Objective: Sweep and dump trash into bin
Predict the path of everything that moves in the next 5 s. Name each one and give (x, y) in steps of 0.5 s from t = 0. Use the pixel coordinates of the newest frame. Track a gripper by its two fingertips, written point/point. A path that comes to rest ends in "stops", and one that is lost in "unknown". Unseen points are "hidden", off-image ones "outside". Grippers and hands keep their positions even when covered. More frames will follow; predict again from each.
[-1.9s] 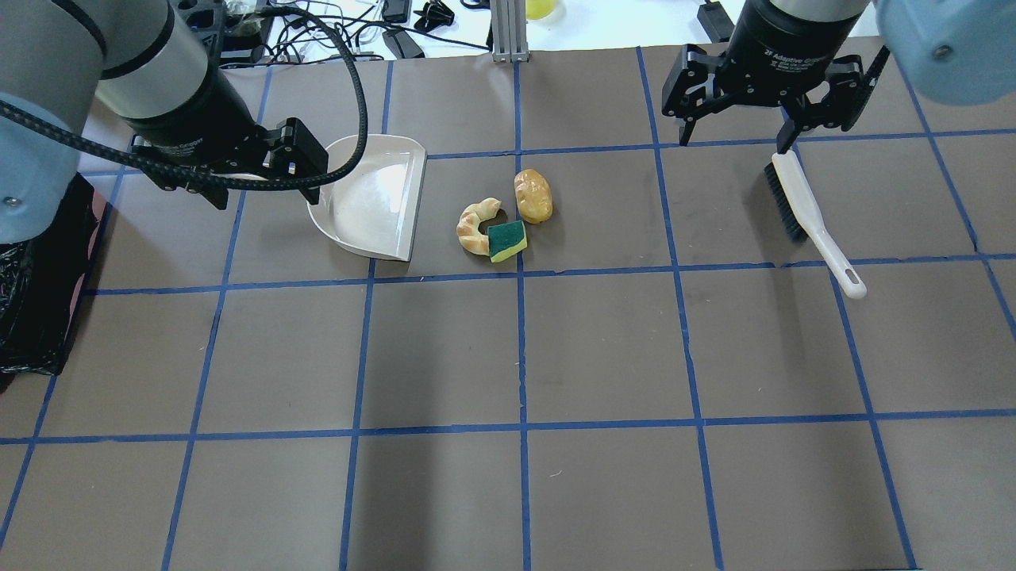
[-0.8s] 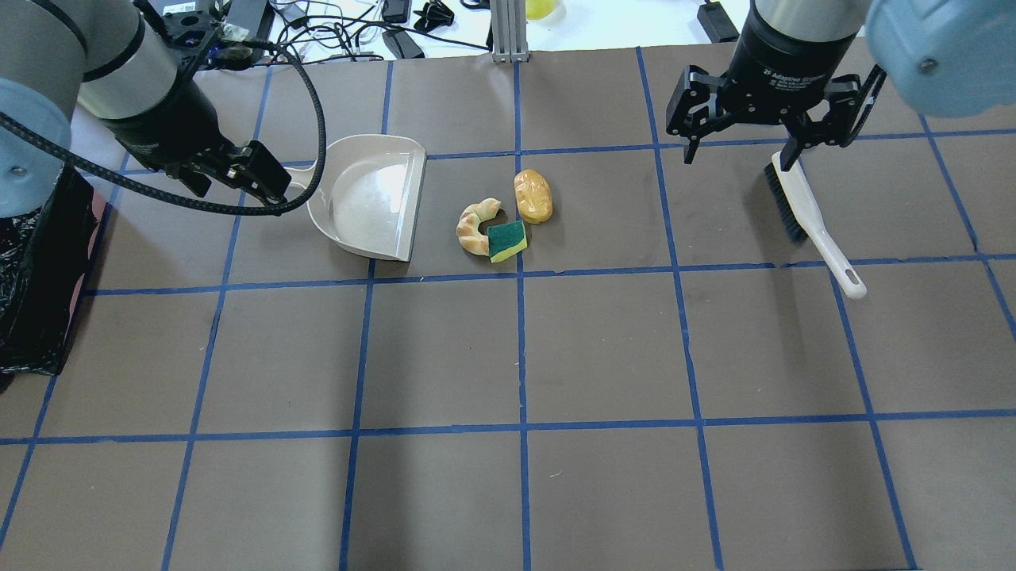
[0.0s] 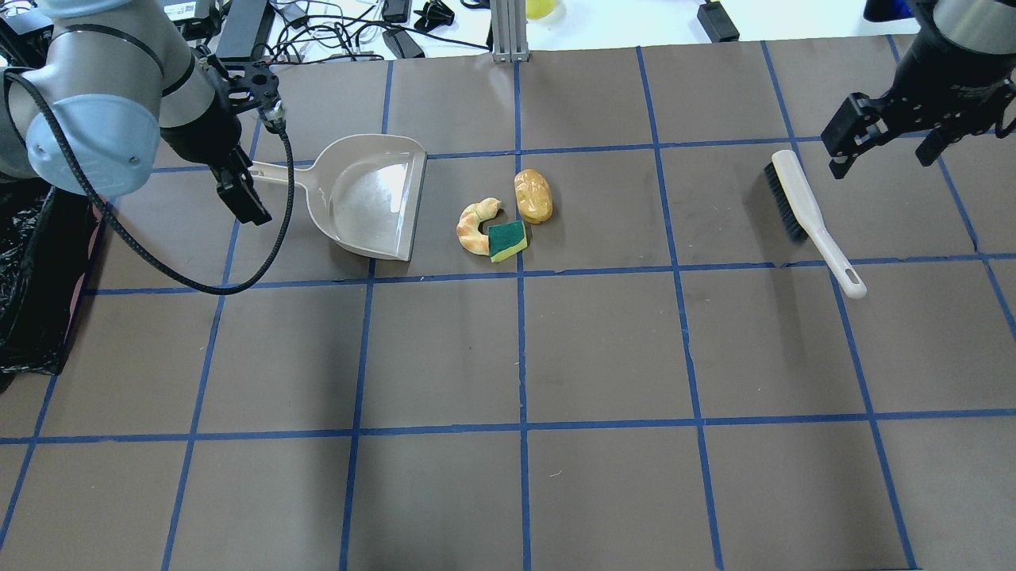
white brush with black bristles: (808, 219) (808, 219) (808, 219) (808, 219) (808, 219) (808, 219) (807, 215) (807, 209) (787, 185) (735, 189) (661, 215)
robot's left gripper: (248, 172)/(265, 222) (257, 162)/(254, 211) (269, 142)/(255, 187) (250, 143)/(239, 187) (249, 141)/(243, 184) (257, 142)/(252, 183) (264, 154)/(258, 194) (267, 162)/(262, 199) (271, 168)/(267, 199) (275, 177)/(273, 192) (275, 175)/(273, 190)
robot's right gripper: (838, 174)/(919, 163) (849, 213)/(917, 196) (830, 247)/(891, 229) (820, 263)/(877, 247) (813, 273)/(867, 258) (818, 280)/(856, 271) (822, 282)/(853, 275) (830, 273)/(846, 270) (804, 251)/(821, 249) (712, 260)/(729, 259) (624, 287)/(642, 286)

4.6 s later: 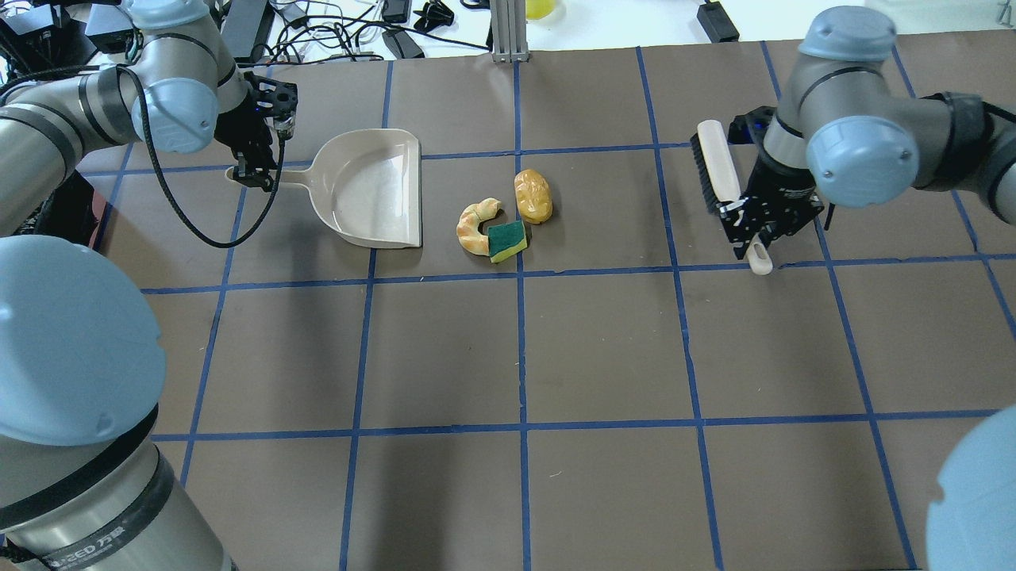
white brush with black bristles: (727, 190) (649, 219) (571, 248) (510, 245) (455, 233) (399, 222) (372, 219) (372, 213) (404, 194) (428, 171) (446, 147)
croissant: (476, 225) (476, 225) (476, 225) hidden hidden hidden hidden hidden (364, 181) stops
green and yellow sponge: (506, 241) (506, 241) (506, 241) hidden hidden hidden hidden hidden (354, 217) stops
yellow-brown potato: (533, 195) (533, 195) (533, 195) (505, 183) (469, 166) (433, 150) (416, 144) (412, 143) hidden hidden (414, 144)
robot's right gripper: (697, 263)/(714, 262) (614, 292)/(631, 291) (560, 318)/(577, 320) (511, 311)/(528, 313) (443, 289)/(459, 292) (373, 278)/(389, 283) (329, 273)/(345, 279) (348, 270)/(365, 275) (400, 262)/(417, 264) (447, 235)/(463, 236) (451, 211)/(467, 212)

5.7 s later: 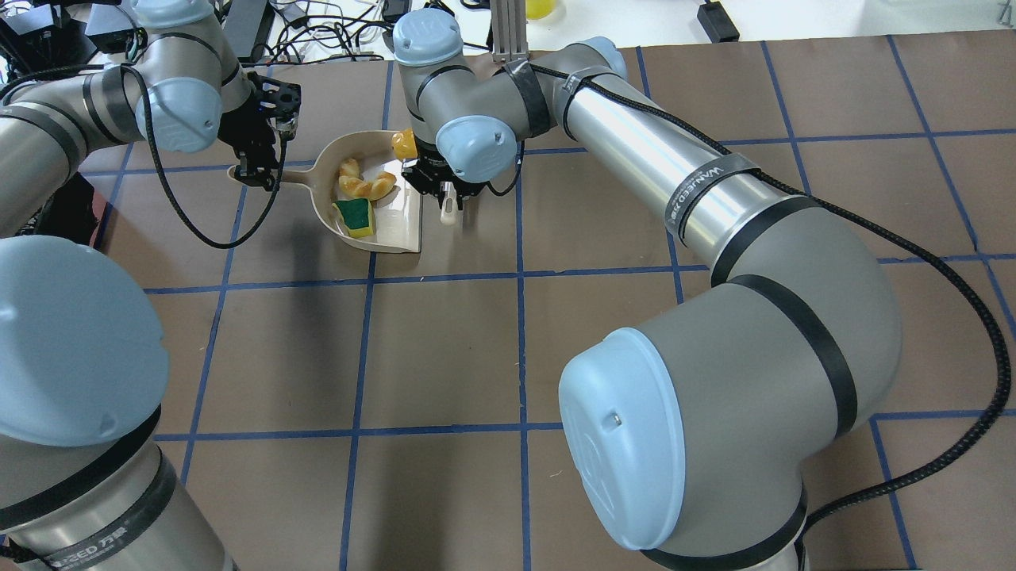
beige dustpan: (354, 189) (354, 189) (354, 189) (354, 189) (356, 186) (334, 185) (255, 187) (175, 190) (91, 204) (14, 218) (3, 209)
white brush with black bristles: (443, 143) (436, 148) (417, 161) (398, 177) (462, 156) (542, 143) (650, 156) (759, 169) (792, 187) (806, 205) (813, 208)
croissant: (364, 181) (364, 181) (364, 181) (364, 181) (366, 178) (346, 177) (268, 179) (189, 182) (91, 199) (2, 217) hidden
green and yellow sponge: (354, 217) (354, 217) (354, 217) (354, 217) (356, 215) (333, 213) (251, 216) (168, 218) hidden hidden hidden
yellow-brown potato: (413, 144) (406, 146) (390, 151) hidden hidden (361, 146) (286, 147) (211, 147) (110, 164) (16, 182) hidden
robot's left gripper: (277, 177)/(275, 192) (278, 177)/(276, 192) (278, 177)/(276, 192) (278, 177)/(276, 192) (277, 176)/(275, 191) (277, 173)/(275, 188) (224, 166)/(220, 182) (90, 167)/(82, 185) outside outside outside
robot's right gripper: (445, 205)/(460, 206) (435, 212)/(450, 214) (412, 222)/(428, 224) (381, 237)/(397, 240) (420, 223)/(436, 225) (547, 208)/(565, 210) (696, 208)/(714, 210) (777, 230)/(795, 230) (804, 256)/(821, 256) (818, 267)/(835, 266) (826, 269)/(844, 268)

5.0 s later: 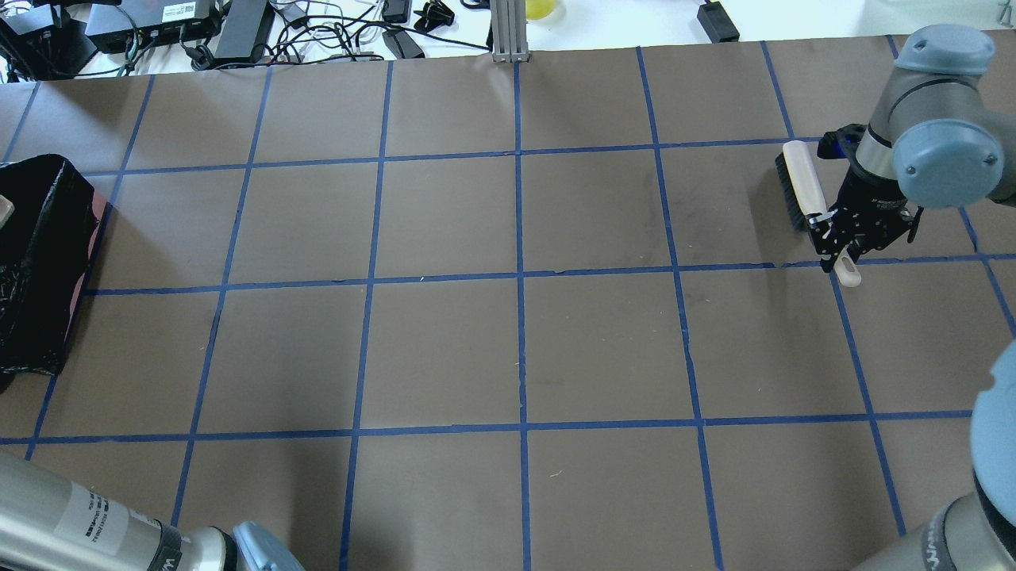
beige dustpan: (3, 209) hidden hidden hidden hidden hidden hidden (74, 162) (181, 146) (281, 134) (329, 149)
robot's left gripper: outside outside outside outside outside outside outside outside (97, 96)/(88, 114) (200, 118)/(196, 134) (246, 135)/(243, 150)
robot's right gripper: (826, 268)/(843, 267) (830, 271)/(847, 270) (826, 275)/(844, 274) (813, 265)/(870, 261) (849, 233)/(921, 228) (857, 198)/(943, 195) (775, 194)/(862, 190) (725, 209)/(809, 200) (713, 207)/(798, 196) (706, 203)/(792, 196) (706, 198)/(791, 191)

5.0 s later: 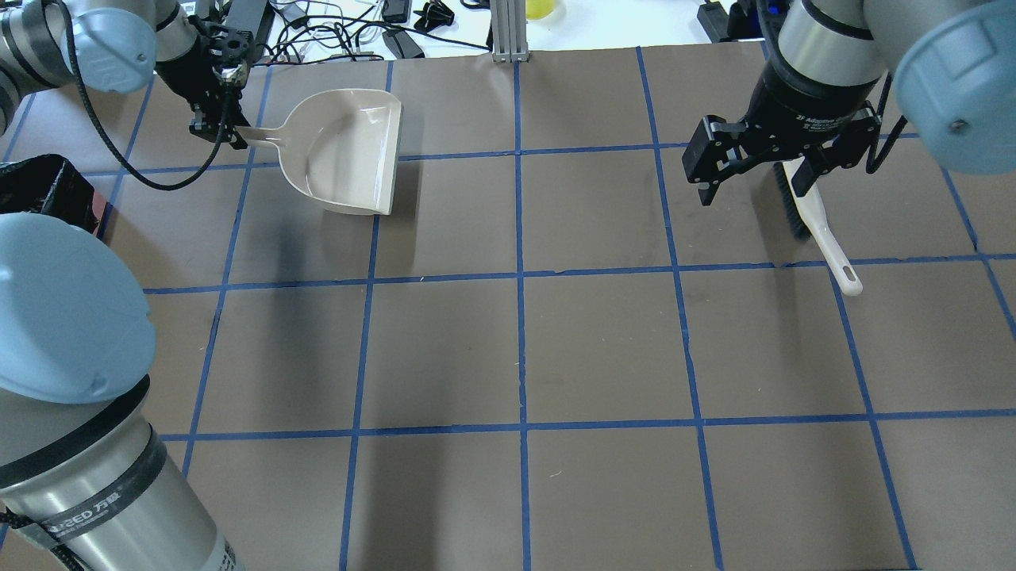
beige dustpan: (329, 149) (340, 159) (354, 170) (359, 180) (360, 187) stops
robot's left gripper: (246, 134)/(242, 150) (258, 147)/(254, 162) (276, 156)/(272, 171) (280, 166)/(276, 180) (282, 171)/(278, 185) (280, 164)/(276, 184) (270, 147)/(269, 168) (281, 140)/(287, 163) (277, 144)/(298, 168) (248, 157)/(290, 175) (220, 164)/(284, 169)

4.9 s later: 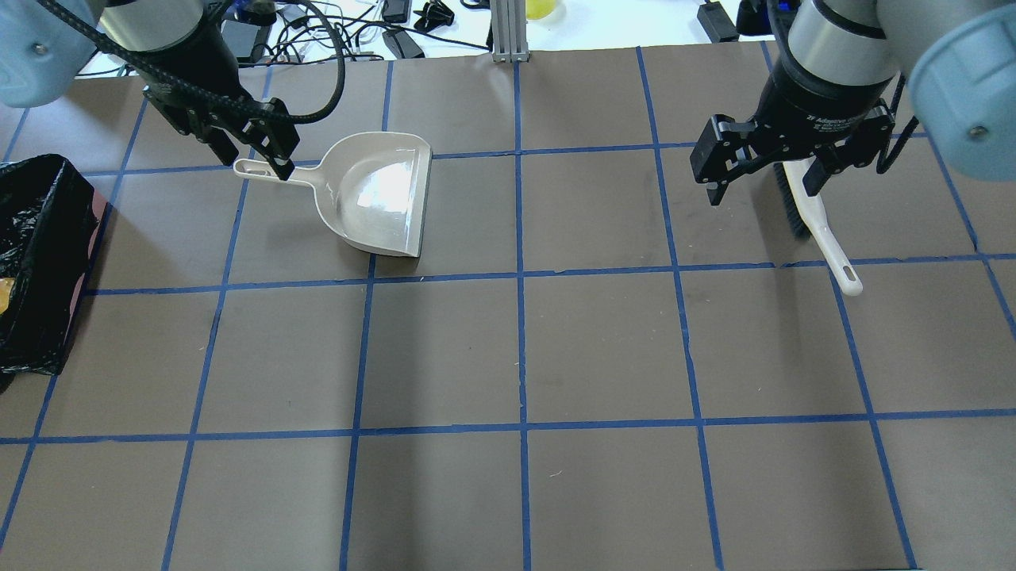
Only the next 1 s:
robot's left gripper: (230, 164)/(287, 173) (200, 164)/(273, 162) (237, 171)/(313, 169)

